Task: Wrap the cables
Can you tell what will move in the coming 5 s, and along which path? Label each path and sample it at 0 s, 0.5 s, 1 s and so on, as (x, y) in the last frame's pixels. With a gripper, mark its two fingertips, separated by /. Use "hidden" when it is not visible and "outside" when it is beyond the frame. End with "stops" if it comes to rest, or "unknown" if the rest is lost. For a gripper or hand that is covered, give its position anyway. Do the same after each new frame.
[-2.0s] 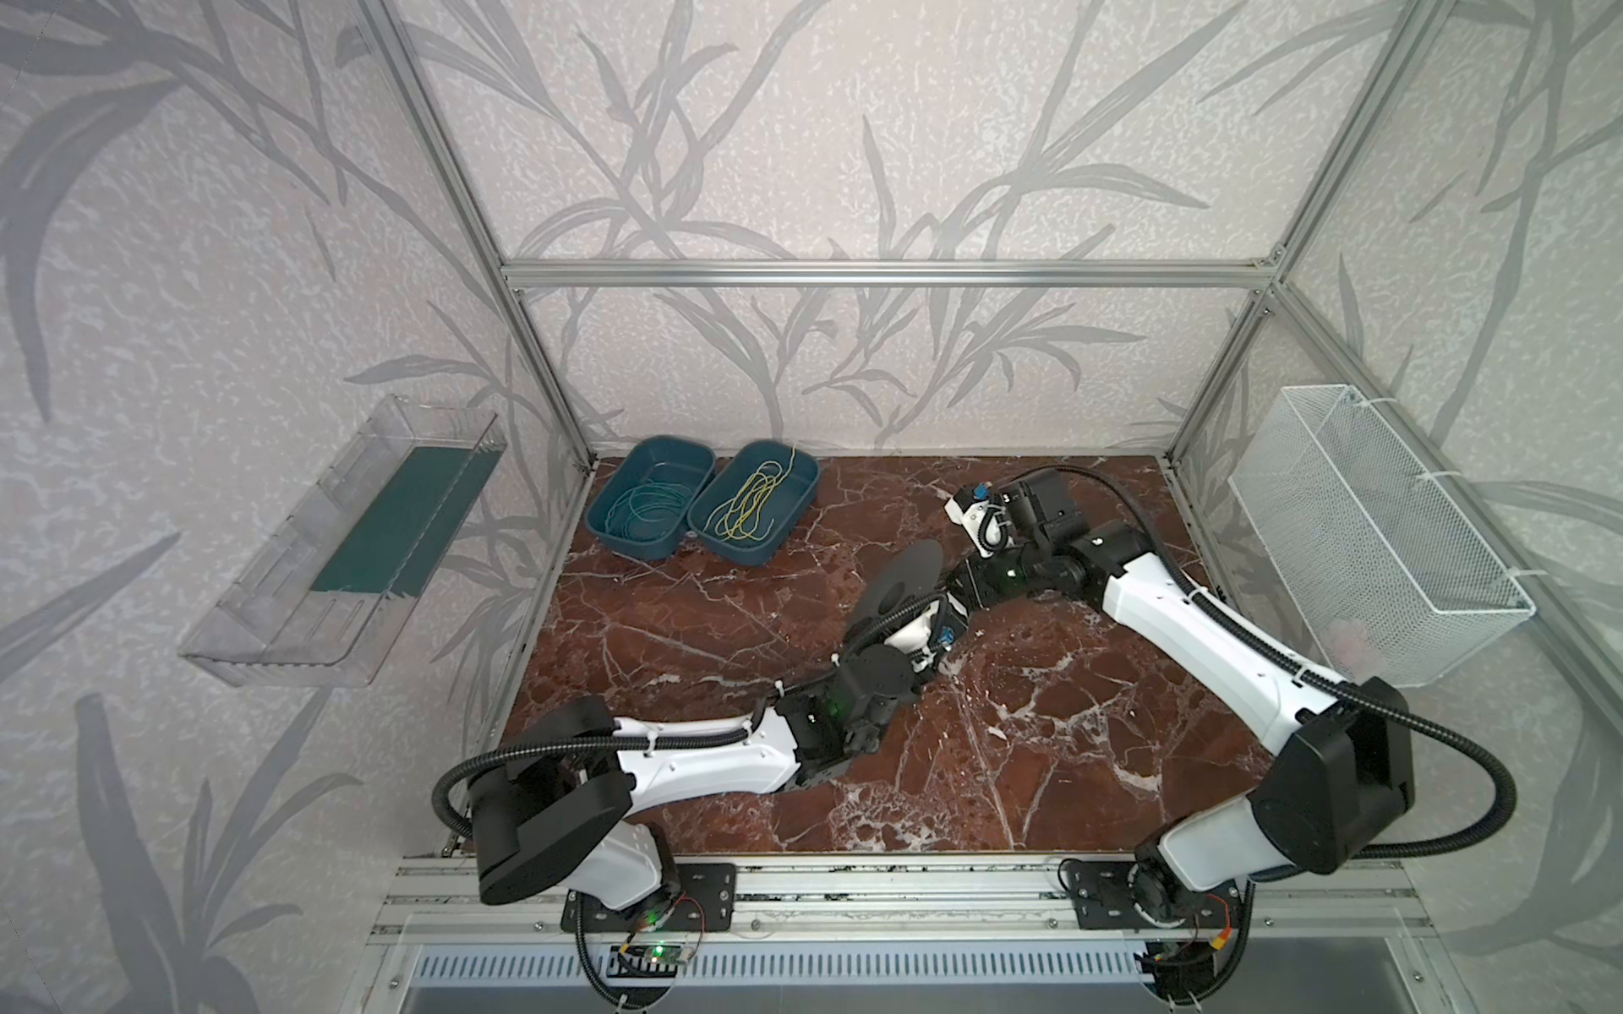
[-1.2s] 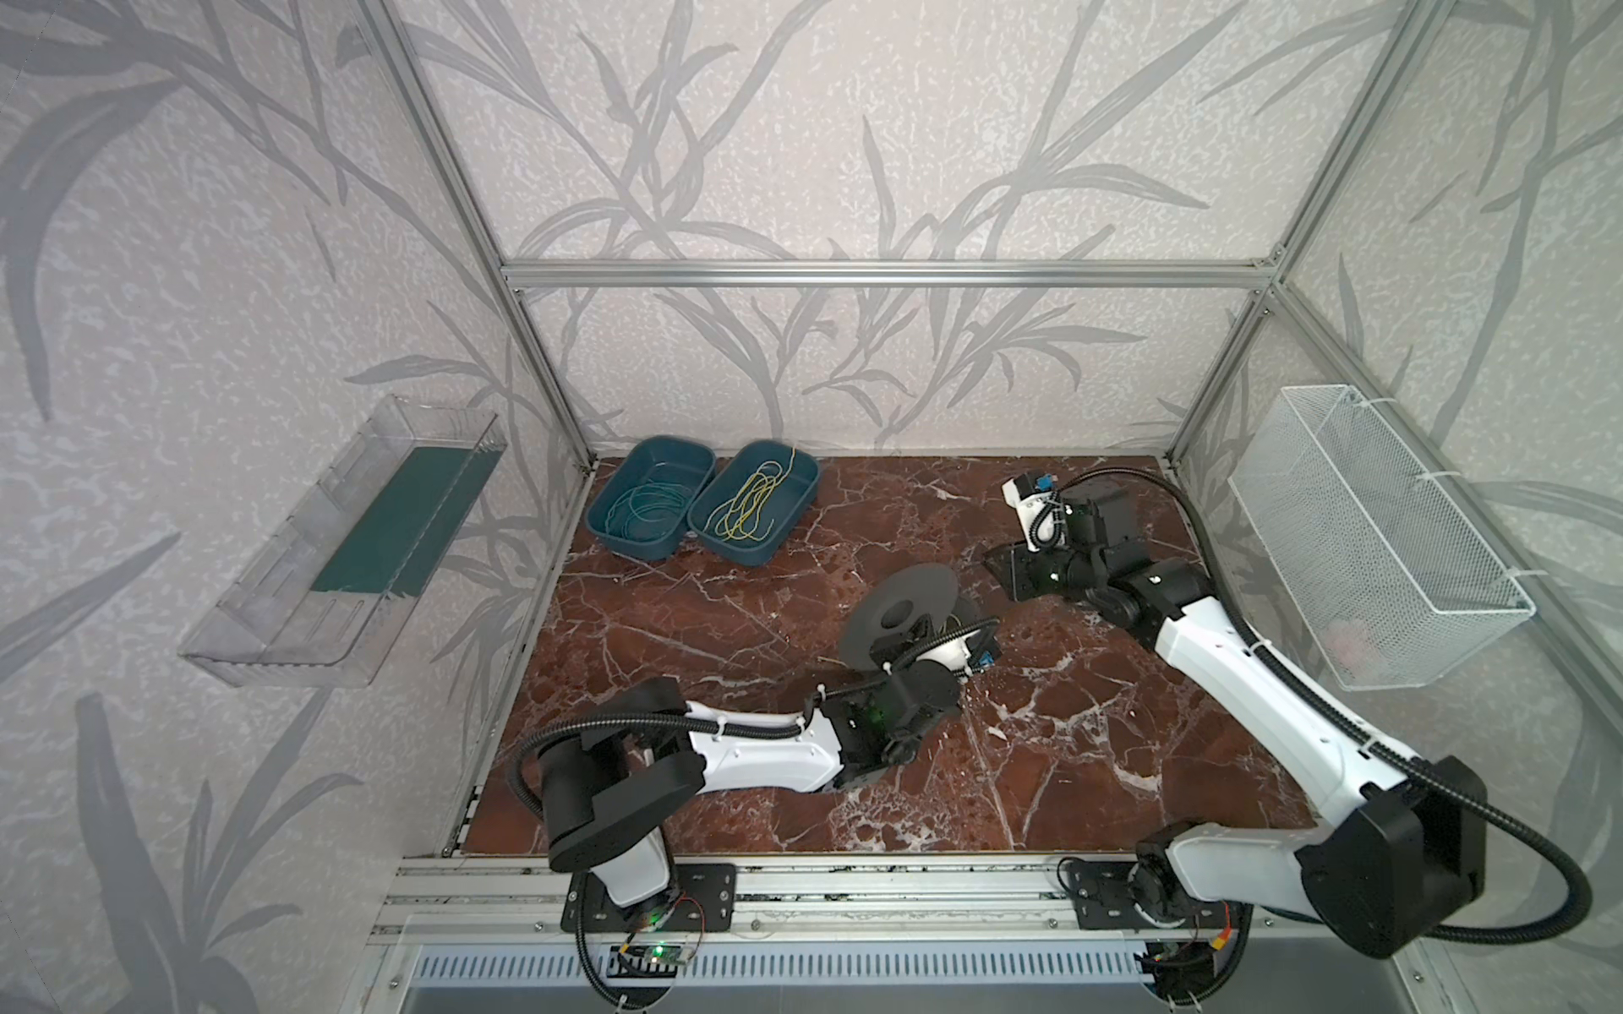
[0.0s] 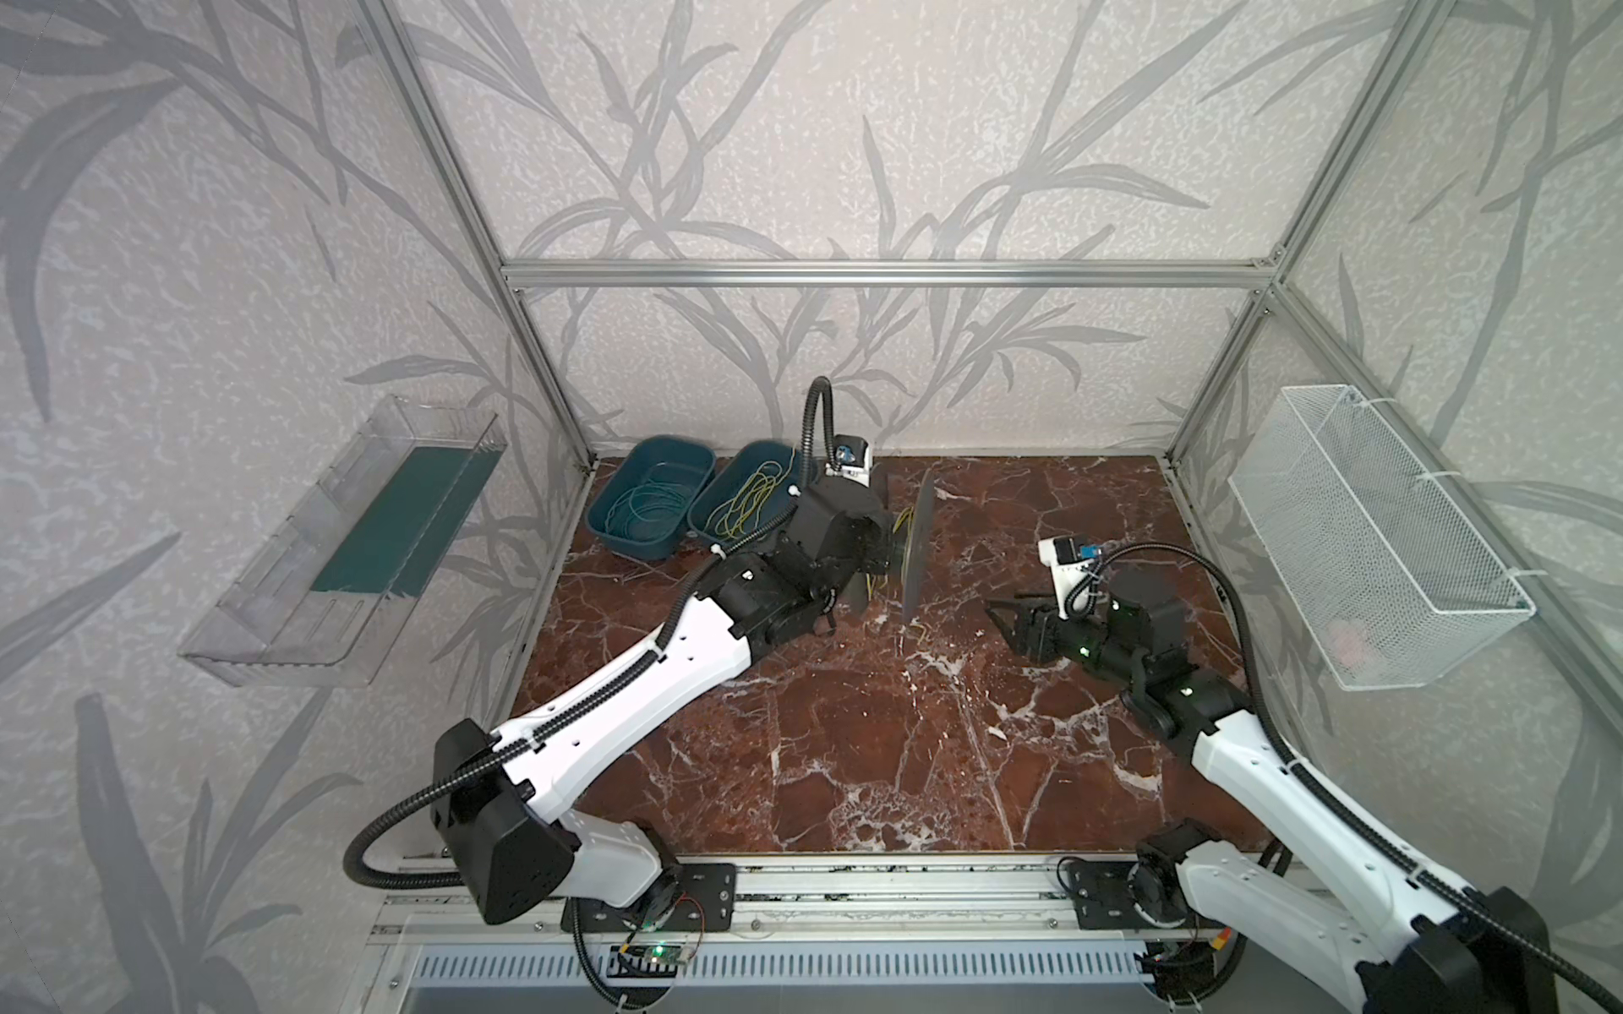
dark grey spool: (890, 545) (881, 526) (875, 522) (873, 522) (867, 532) (876, 547) (888, 573) (914, 576) (927, 582) (911, 576) (893, 566)
thin yellow cable: (893, 548) (875, 537) (865, 537) (865, 544) (869, 571) (892, 569) (923, 555) (942, 557) (943, 567) (915, 569) (886, 564)
robot's left gripper: (866, 505)/(868, 506) (850, 491)/(850, 491) (837, 485)/(838, 485) (831, 485)/(833, 485) (831, 499)/(832, 499) (866, 500)/(867, 501) (889, 543)/(890, 543) (905, 567)/(906, 568) (911, 577)/(912, 578) (892, 565)/(893, 566) (867, 533)/(868, 534)
robot's right gripper: (985, 606)/(1011, 597) (935, 625)/(952, 613) (922, 623)/(932, 615) (916, 629)/(916, 629) (893, 673)/(893, 673) (927, 600)/(927, 600) (966, 536)/(966, 536) (980, 524)/(980, 524) (969, 527)/(969, 527) (952, 524)/(952, 524) (941, 518)/(941, 518)

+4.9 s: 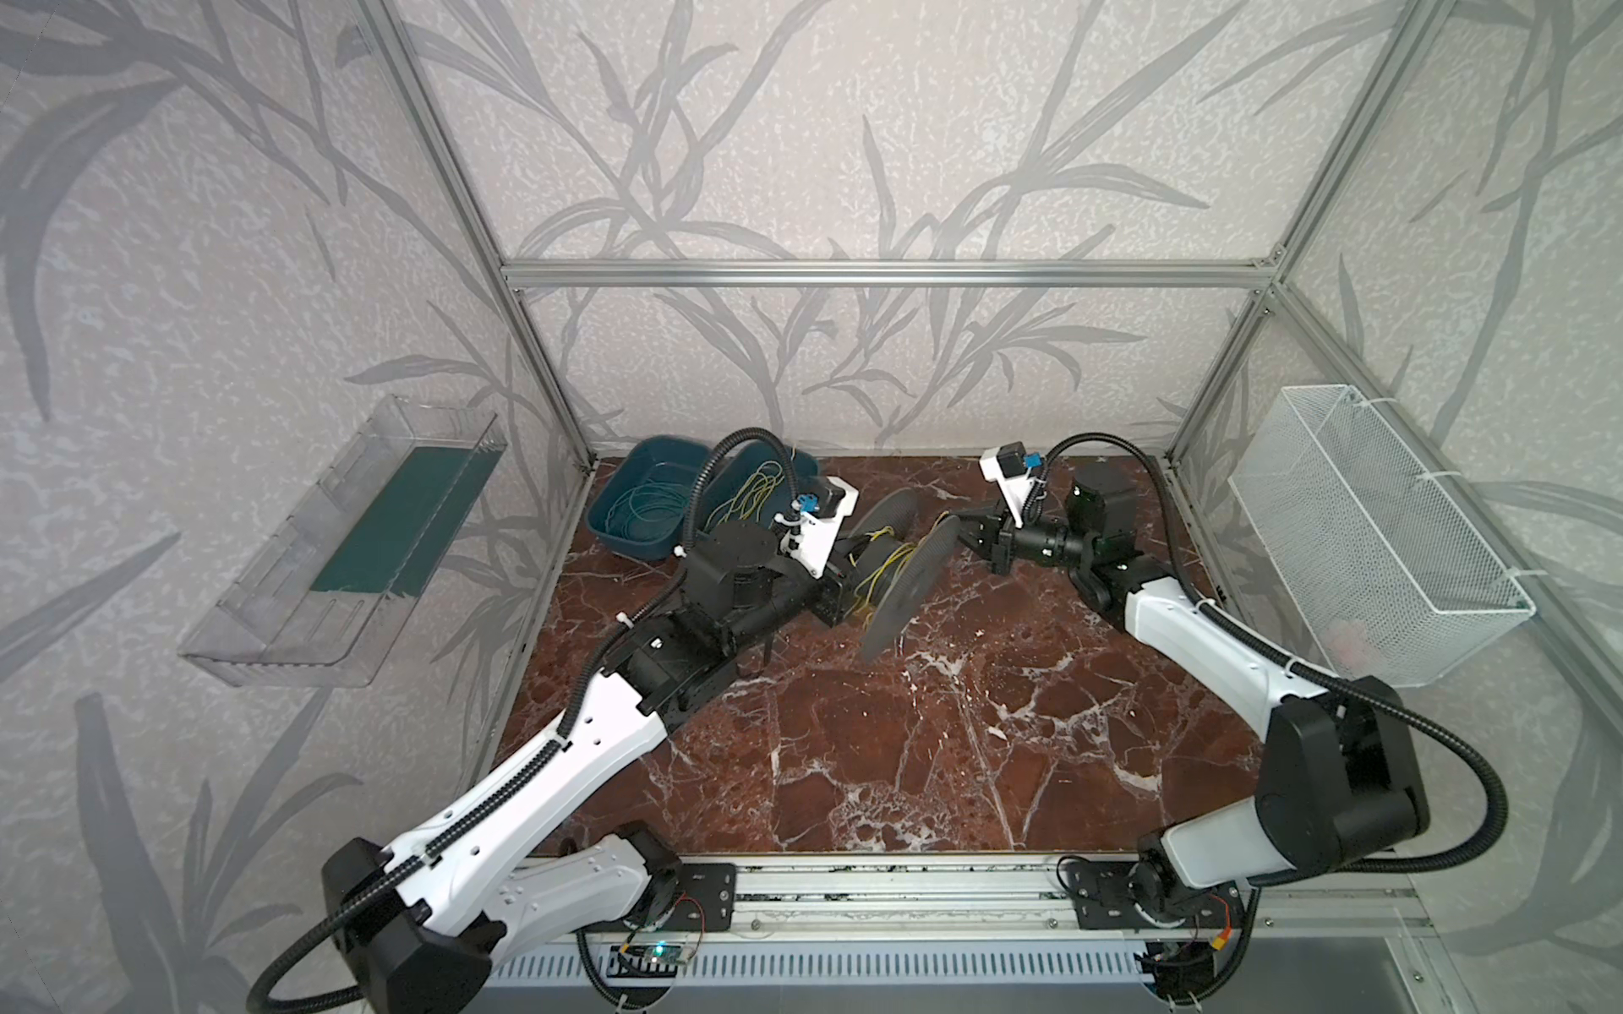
dark grey spool: (893, 568) (898, 555) (910, 549) (909, 547) (908, 543) (910, 534) (903, 565) (893, 615) (894, 607) (887, 620) (885, 629)
thin yellow cable: (888, 565) (877, 555) (887, 549) (888, 547) (891, 538) (897, 533) (892, 572) (883, 625) (885, 617) (882, 631) (880, 641)
robot's left gripper: (870, 539)/(871, 540) (862, 506)/(863, 507) (865, 492)/(866, 492) (857, 481)/(857, 481) (859, 489)/(860, 489) (857, 466)/(857, 466) (852, 527)/(852, 527) (847, 578)/(848, 578) (842, 578)/(845, 577) (821, 615)/(835, 609) (780, 627)/(805, 615)
robot's right gripper: (941, 519)/(941, 519) (951, 523)/(951, 523) (966, 518)/(966, 518) (958, 528)/(958, 528) (954, 540)/(956, 537) (958, 562)/(968, 559) (1033, 541)/(1056, 547) (1034, 601)/(1056, 612) (1038, 598)/(1060, 608) stops

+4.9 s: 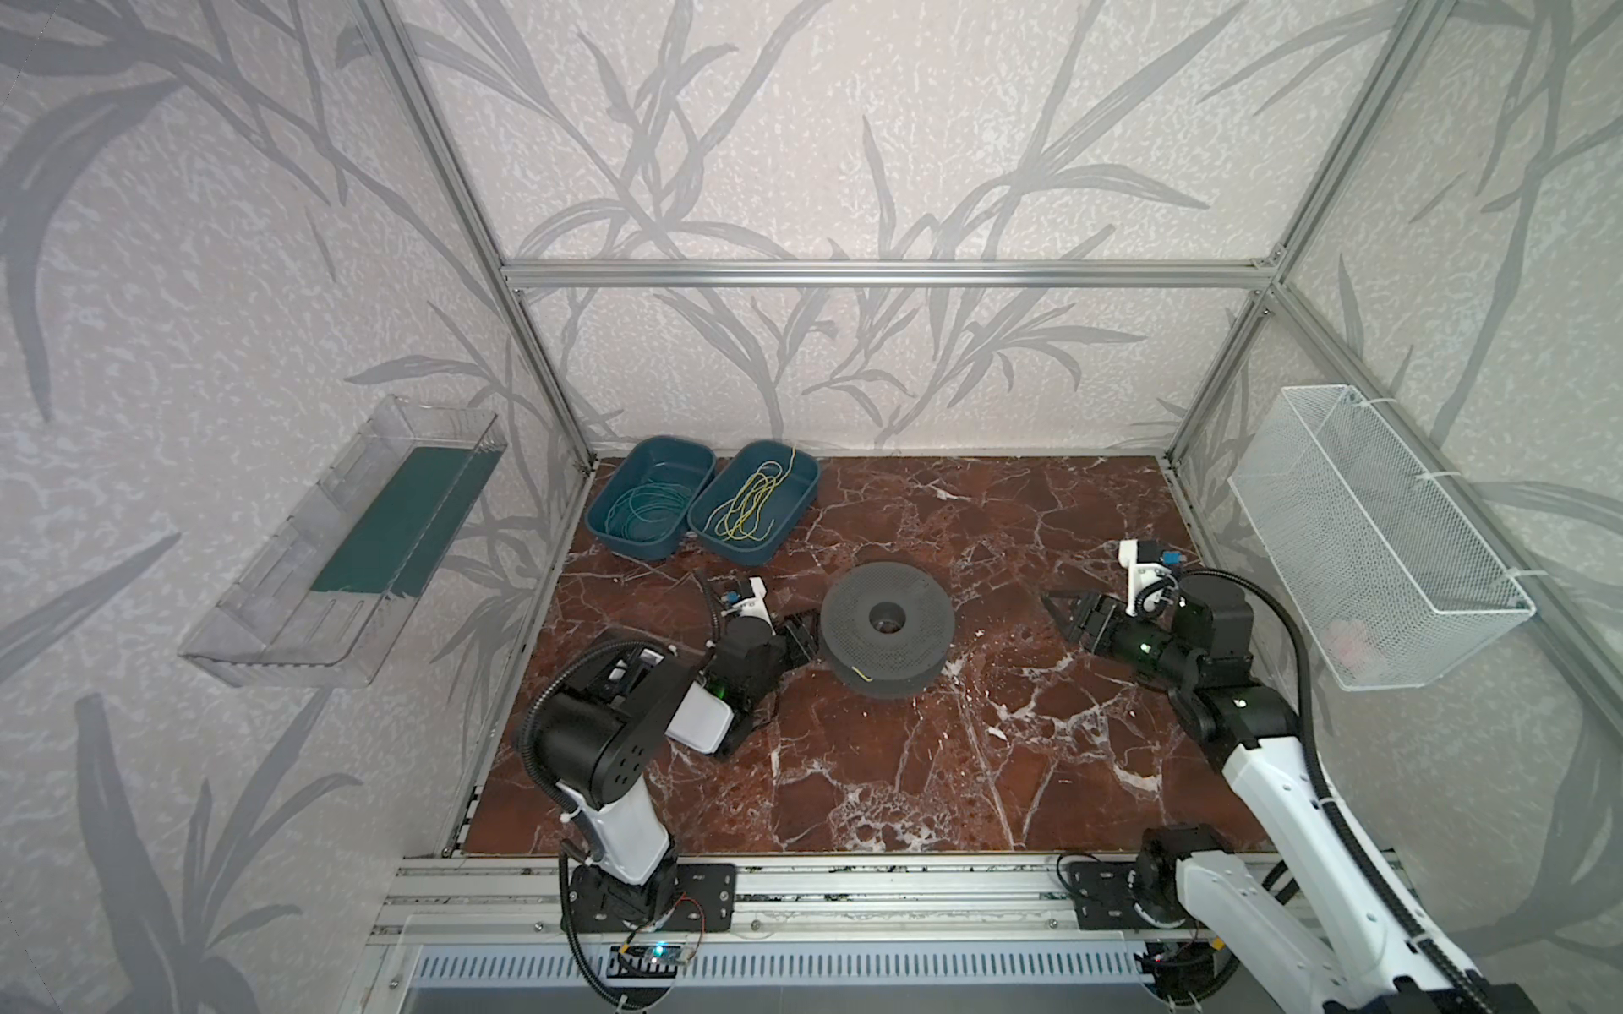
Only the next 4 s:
robot's left gripper: (793, 623)/(815, 613) (712, 565)/(772, 542) (668, 592)/(739, 589) (646, 600)/(710, 597) (633, 587)/(694, 577) stops
robot's right gripper: (1044, 595)/(1069, 604) (1020, 580)/(1074, 573) (1020, 623)/(1081, 597) (1015, 642)/(1069, 613) (1031, 620)/(1087, 606) (1037, 589)/(1093, 579) stops

